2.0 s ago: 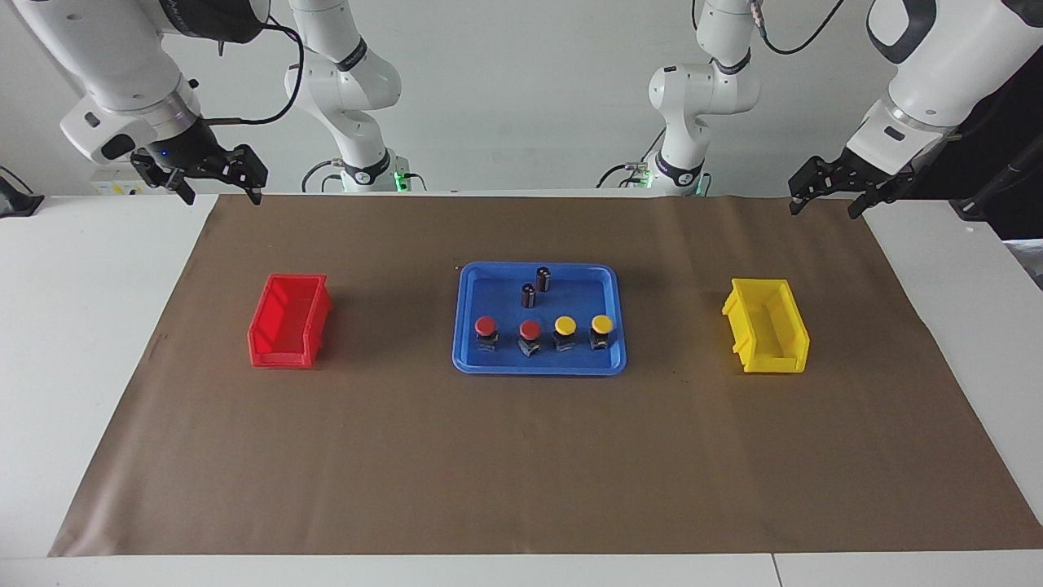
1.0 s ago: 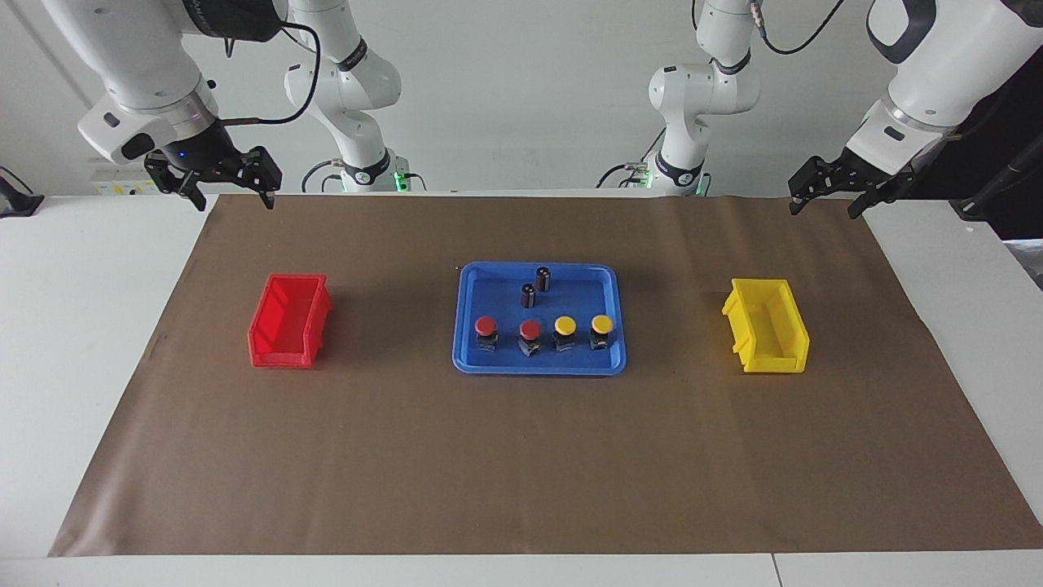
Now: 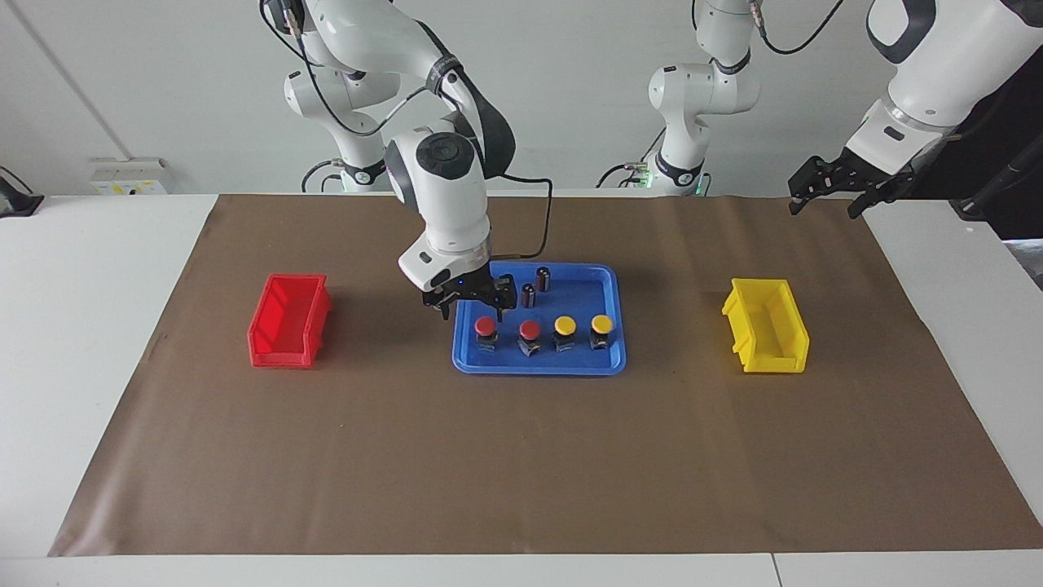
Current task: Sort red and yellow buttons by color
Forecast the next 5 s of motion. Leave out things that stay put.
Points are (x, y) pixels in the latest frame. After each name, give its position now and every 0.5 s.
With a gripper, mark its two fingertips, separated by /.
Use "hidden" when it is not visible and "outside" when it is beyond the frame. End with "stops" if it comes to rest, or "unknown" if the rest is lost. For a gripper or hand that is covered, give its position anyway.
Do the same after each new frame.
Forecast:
red push button: (486, 333) (486, 333) (486, 333) (486, 333) (415, 319) (286, 291) (280, 300) (293, 302) stops
yellow push button: (600, 331) (600, 331) (600, 331) (600, 331) (600, 331) (600, 331) (600, 331) (600, 331) (600, 331) (598, 330) (655, 310)
robot's left gripper: (797, 210)/(852, 213) (797, 210)/(852, 213) (797, 210)/(852, 213) (797, 210)/(852, 213) (796, 210)/(851, 213) (692, 256)/(744, 259) (582, 313)/(625, 311) (592, 321)/(625, 319) (588, 329)/(620, 327) (592, 332)/(611, 330) (637, 305)/(658, 303)
robot's right gripper: (447, 316)/(497, 319) (456, 325)/(500, 327) (464, 327)/(501, 328) (471, 332)/(496, 332) (425, 319)/(448, 319) (266, 290)/(290, 287) (268, 301)/(289, 298) (283, 305)/(303, 302) (283, 304)/(305, 301) (260, 288)/(306, 280) (339, 296)/(393, 293)

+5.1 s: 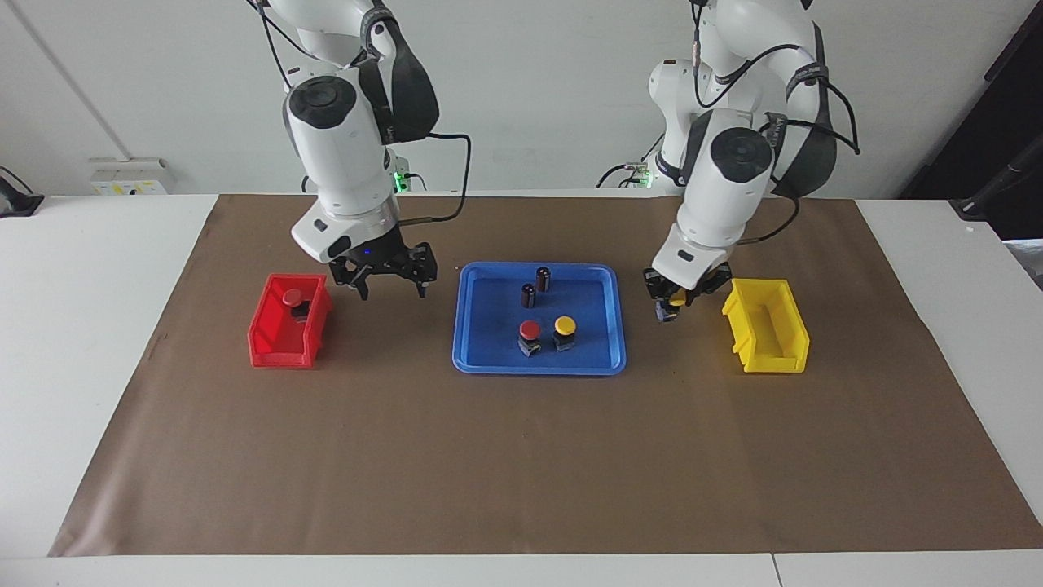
red push button: (530, 338) (530, 338) (530, 338) (530, 338) (509, 338) (463, 338) (304, 326) (275, 332) (287, 330) stops
yellow push button: (670, 305) (774, 303) (772, 304) (766, 306) stops
robot's left gripper: (667, 304)/(688, 302) (776, 300)/(798, 301) (771, 300)/(791, 301) (760, 307)/(780, 309) (754, 304)/(790, 307) (802, 250)/(858, 254) (756, 267)/(813, 271) (573, 314)/(619, 312) (554, 333)/(598, 329) (552, 331)/(588, 328) (554, 331)/(581, 328)
robot's right gripper: (369, 297)/(422, 295) (507, 330)/(555, 332) (511, 341)/(555, 342) (509, 337)/(544, 338) (520, 335)/(540, 335) (459, 335)/(481, 335) (277, 316)/(301, 313) (263, 329)/(285, 325) (272, 327)/(294, 324) stops

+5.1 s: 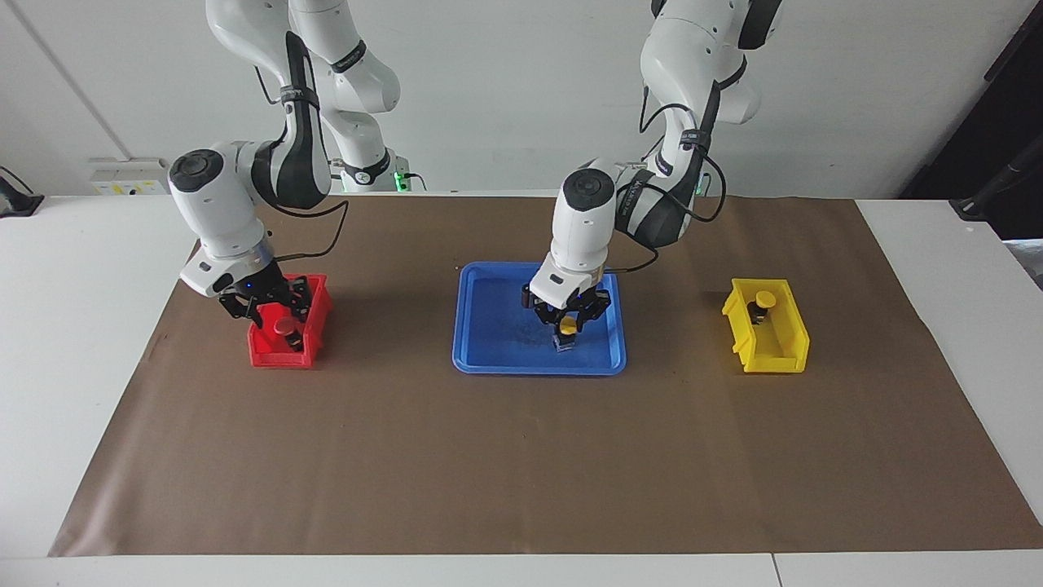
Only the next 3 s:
yellow push button: (566, 333) (600, 327) (699, 317) (782, 321) (785, 333) (775, 338) (772, 339)
robot's left gripper: (558, 331)/(577, 329) (568, 326)/(588, 324) (712, 309)/(735, 309) (793, 321)/(816, 323) (784, 328)/(806, 331) (773, 334)/(794, 337) (767, 334)/(800, 339)
robot's right gripper: (263, 327)/(300, 321) (215, 284)/(272, 276) (170, 211)/(234, 206) (165, 212)/(229, 208) (166, 211)/(229, 207) stops

